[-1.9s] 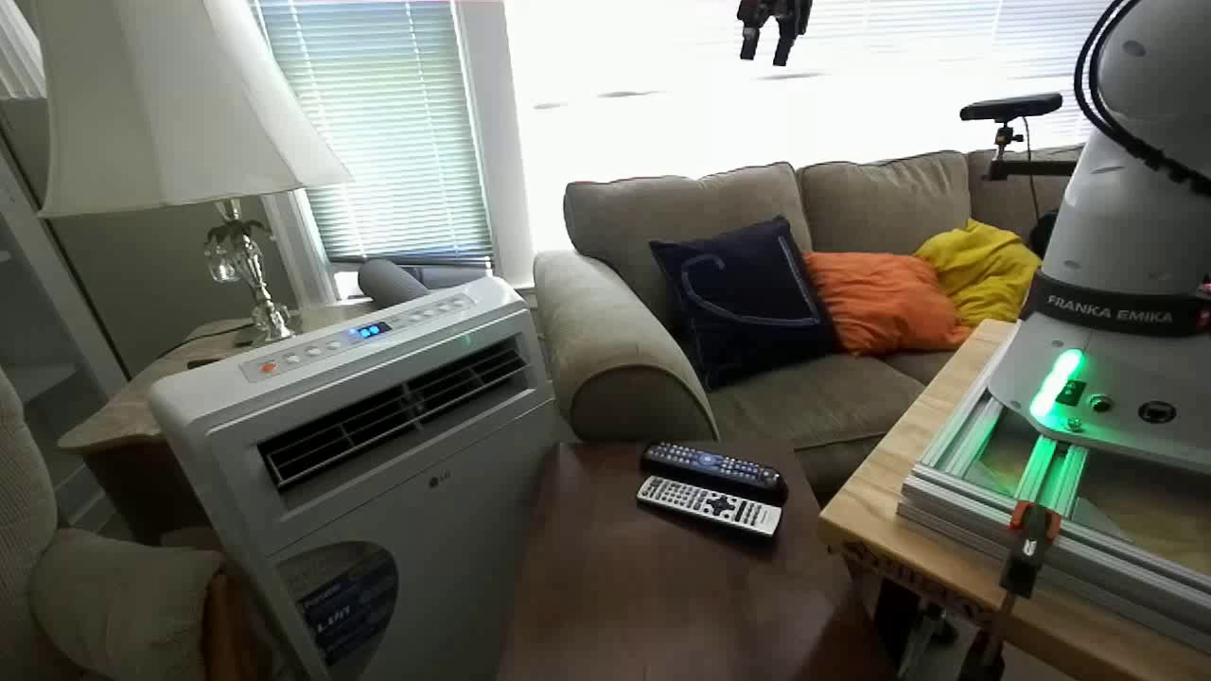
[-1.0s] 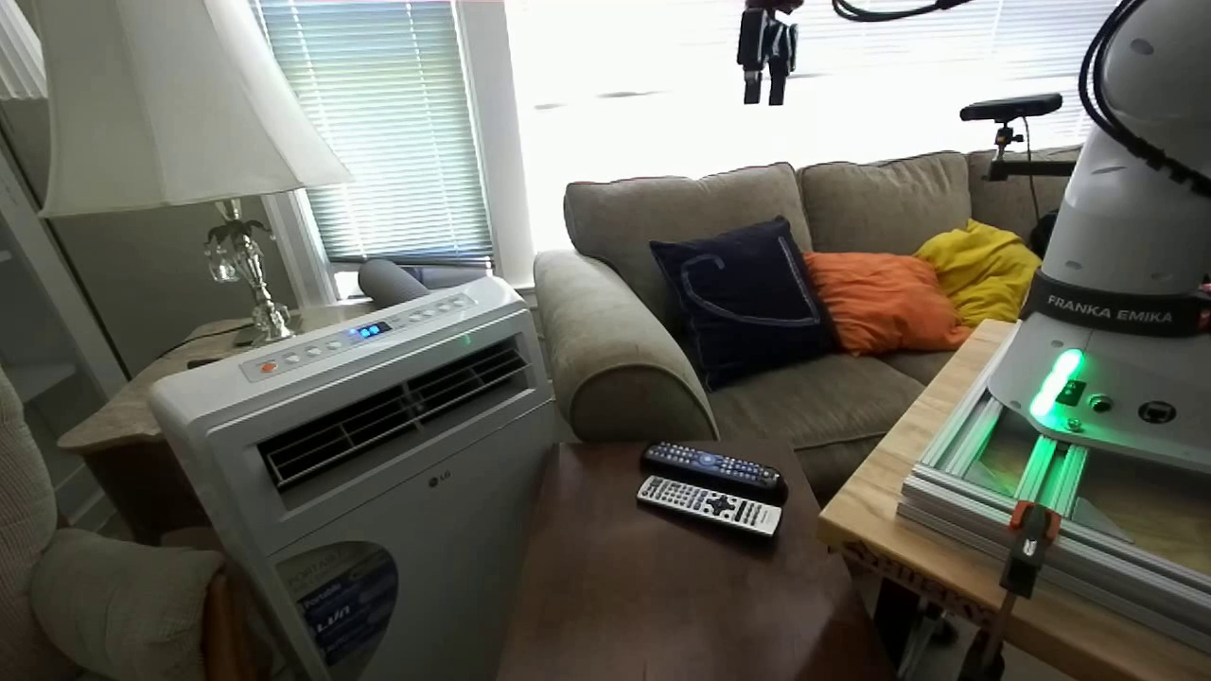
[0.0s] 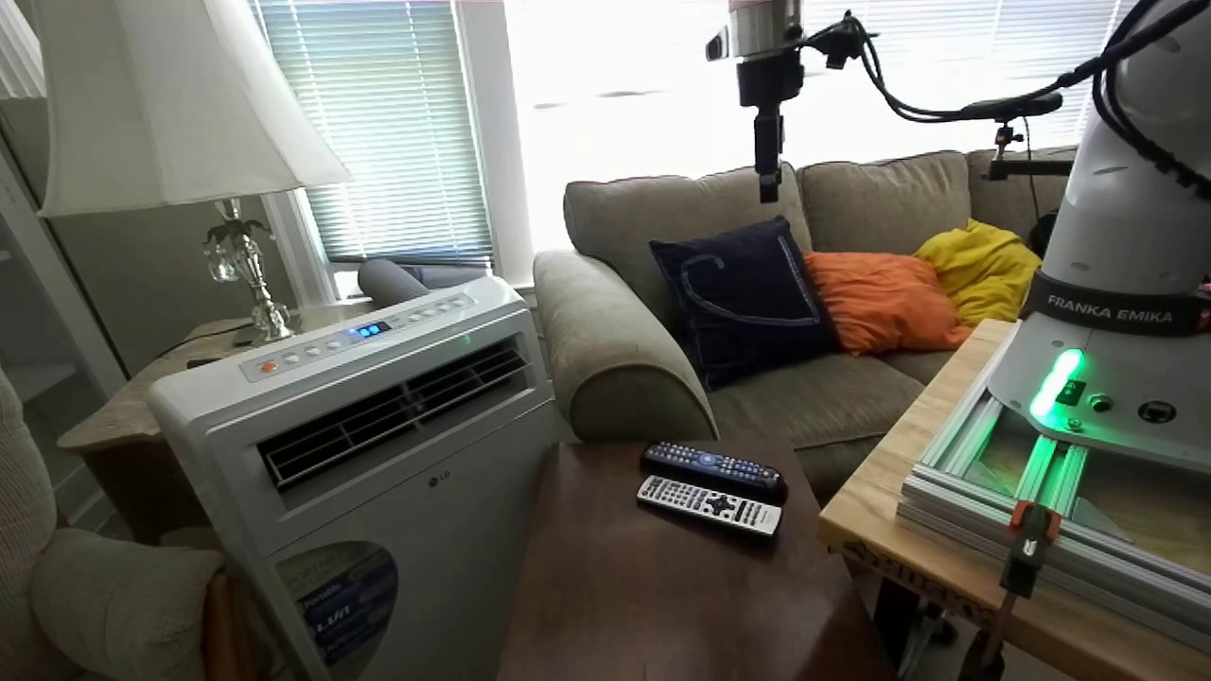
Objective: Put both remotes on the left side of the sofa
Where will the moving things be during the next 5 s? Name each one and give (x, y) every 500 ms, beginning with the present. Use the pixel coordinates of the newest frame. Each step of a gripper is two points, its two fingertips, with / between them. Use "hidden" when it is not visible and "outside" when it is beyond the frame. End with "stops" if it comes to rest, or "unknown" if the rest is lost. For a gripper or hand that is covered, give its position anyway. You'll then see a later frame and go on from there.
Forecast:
gripper: (773, 183)/(769, 200) (765, 212)/(761, 228) (765, 212)/(761, 228) (765, 212)/(761, 228) (765, 212)/(761, 228) (765, 212)/(761, 228) (768, 223)/(763, 240) (771, 258)/(765, 276) (778, 280)/(783, 294) (779, 283)/(786, 297) (797, 313)/(809, 323)

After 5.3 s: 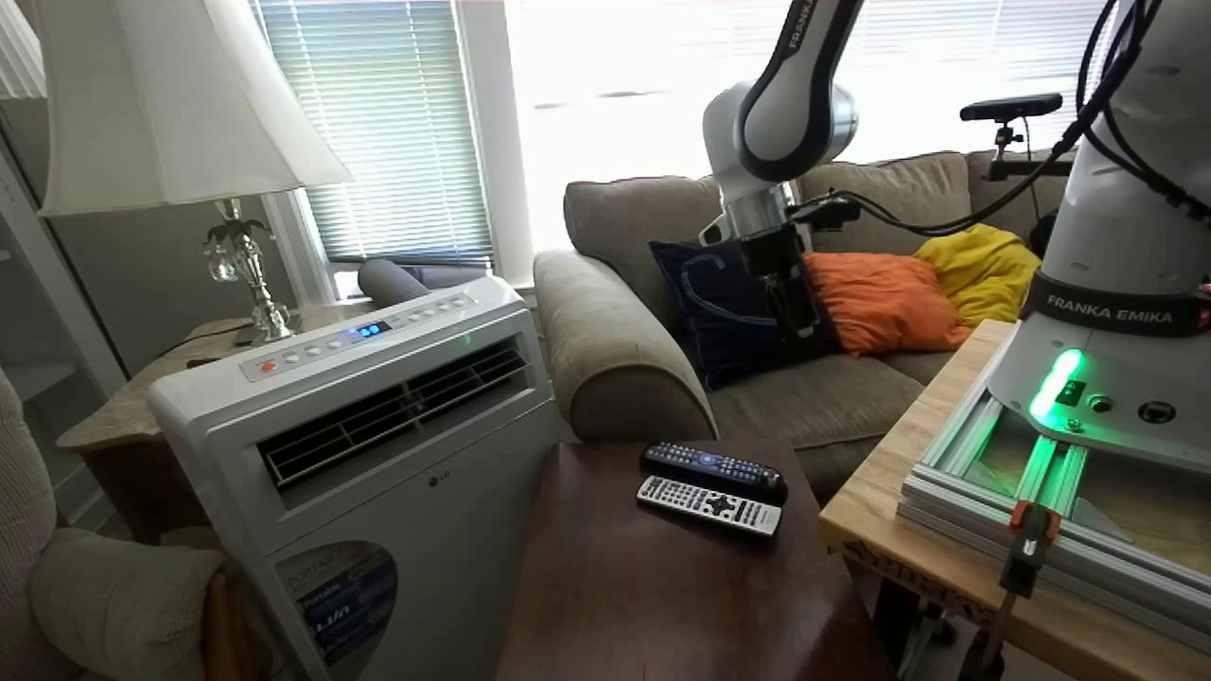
gripper: (789, 338)/(806, 352) (772, 368)/(790, 388) (743, 377)/(757, 404) (744, 388)/(749, 418) (757, 416)/(753, 450) (755, 430)/(753, 467) (739, 434)/(738, 470) (731, 432)/(729, 467) (718, 433)/(711, 466) (721, 445)/(715, 479) (719, 466)/(717, 487)

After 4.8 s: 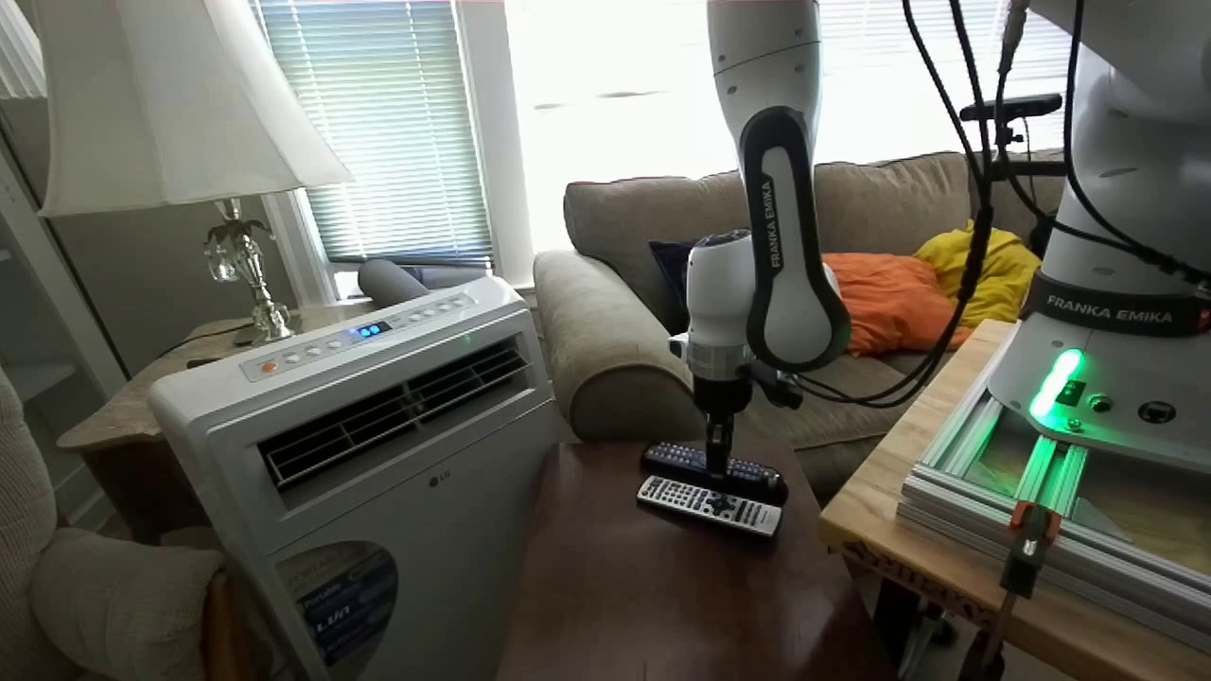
black remote: (713, 469) (711, 468) (727, 428) (736, 358) (757, 337) (755, 342) (756, 358) (757, 372) (748, 389) (751, 404) (749, 411)
gripper: (720, 460)/(717, 486) (720, 465)/(717, 485) (732, 428)/(728, 446) (746, 359)/(737, 371) (768, 339)/(751, 345) (766, 345)/(745, 350) (773, 369)/(752, 373) (768, 372)/(746, 376) (758, 390)/(736, 394) (763, 404)/(742, 408) (766, 404)/(729, 412)

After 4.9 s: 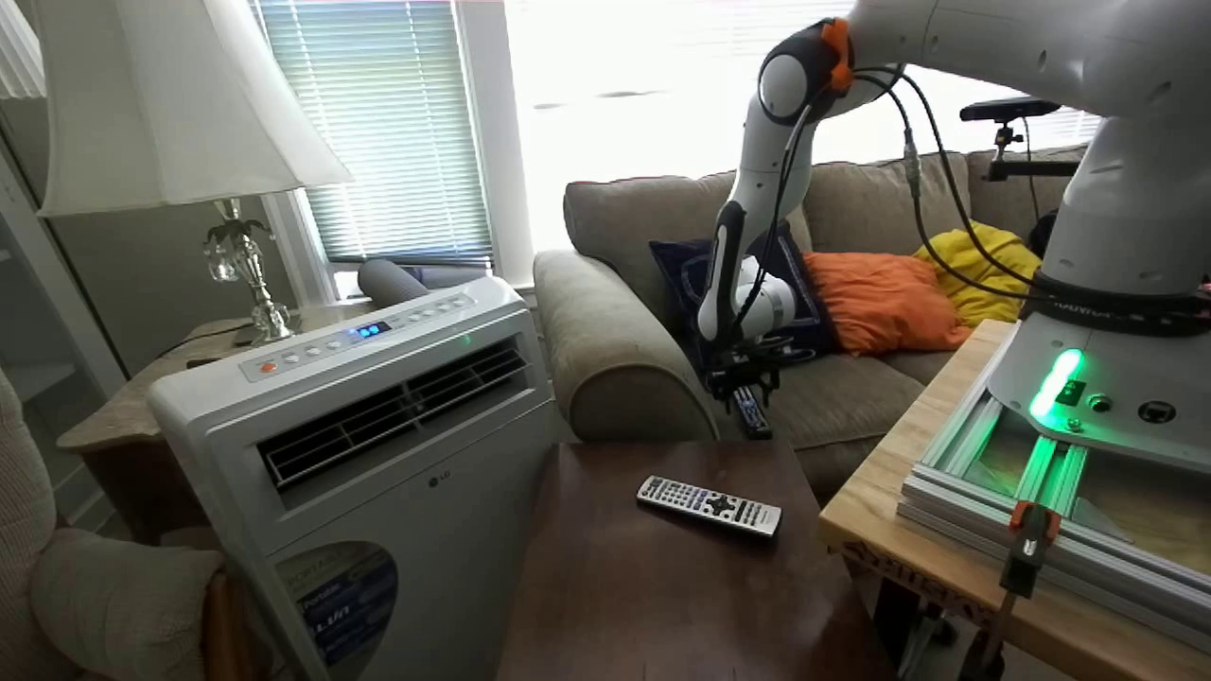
gripper: (765, 405)/(731, 411) (798, 388)/(759, 403) (826, 365)/(788, 386) (836, 363)/(804, 387) (808, 383)/(784, 407) (768, 416)/(750, 441) (762, 452)/(751, 484) (760, 474)/(754, 510) (754, 489)/(750, 517) (752, 504)/(750, 511) (742, 481)/(734, 501)

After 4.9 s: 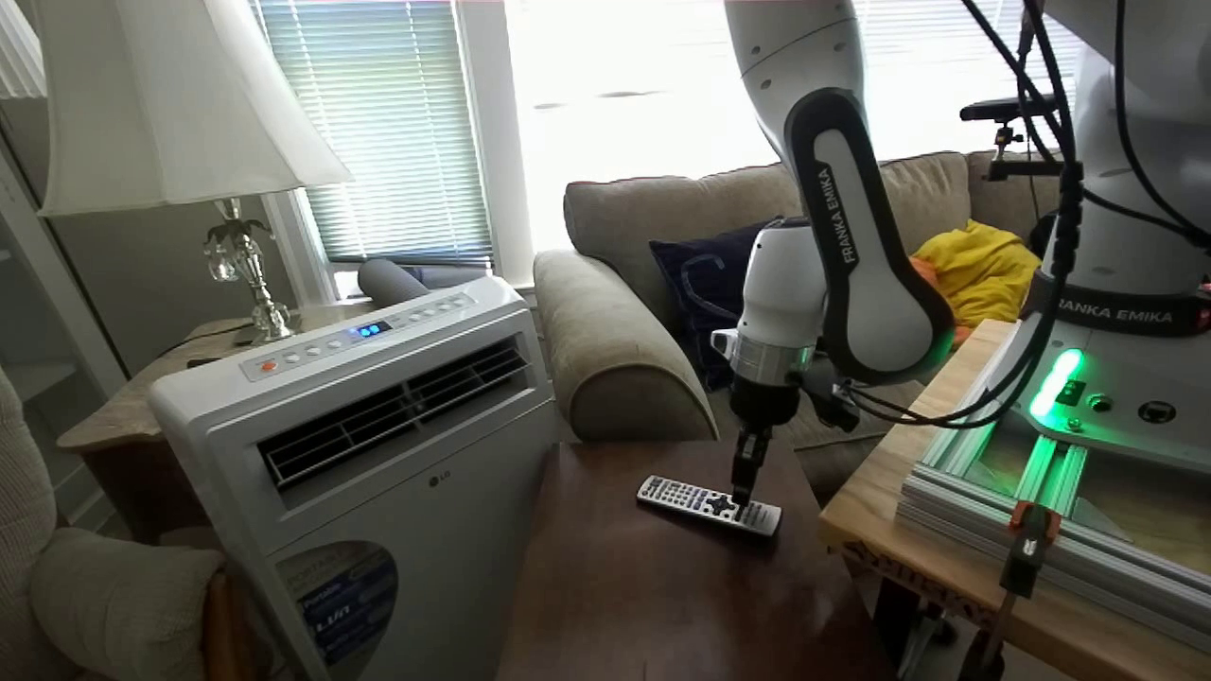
silver remote: (708, 505) (708, 505) (708, 505) (704, 512) (700, 518) (700, 518) (700, 510) (721, 462) (749, 415) (759, 397) (765, 389)
gripper: (743, 488)/(738, 503) (746, 469)/(733, 502) (750, 469)/(737, 505) (750, 491)/(740, 532) (740, 515)/(732, 552) (733, 512)/(723, 549) (729, 512)/(721, 538) (751, 465)/(737, 484) (770, 417)/(751, 430) (797, 400)/(772, 410) (771, 393)/(744, 396)

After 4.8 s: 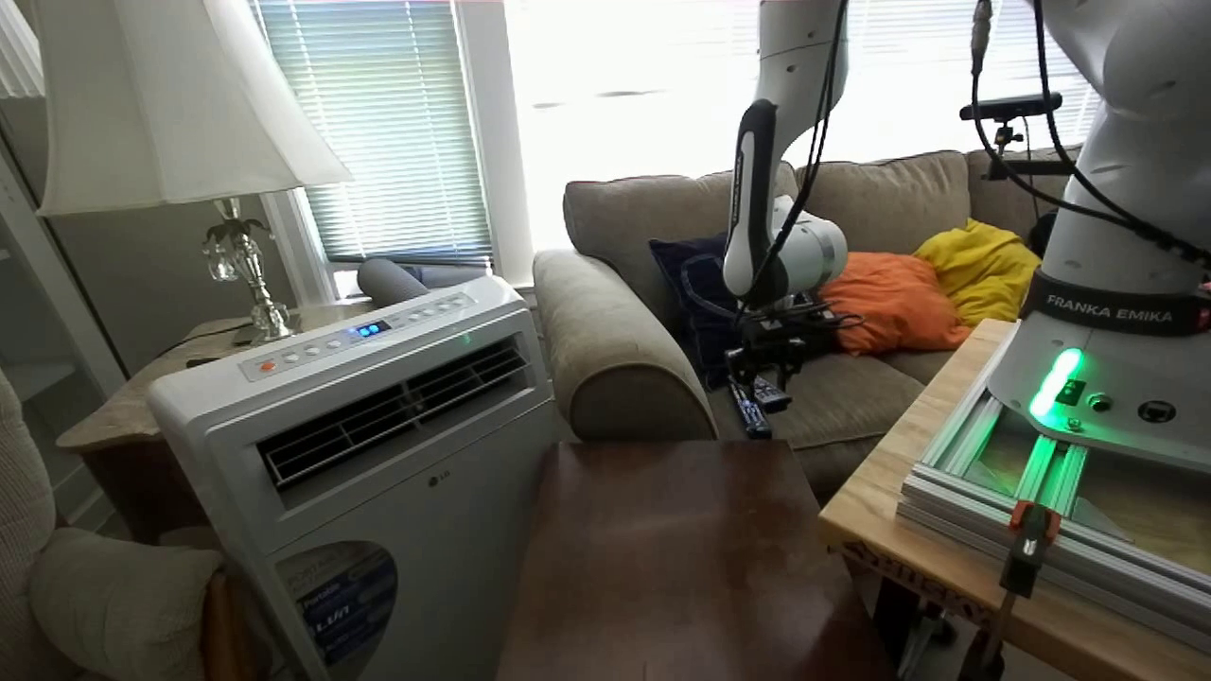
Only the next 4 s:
silver remote: (763, 390) (768, 388) (774, 386) (774, 383) (779, 385) (783, 384) (788, 392) stops
gripper: (779, 395)/(753, 400) (777, 395)/(750, 396) (794, 399)/(768, 398) (788, 391)/(764, 391) (791, 394)/(768, 397) (793, 390)/(771, 396) (798, 383)/(775, 390) (807, 382)/(771, 393) (807, 357)/(770, 372)

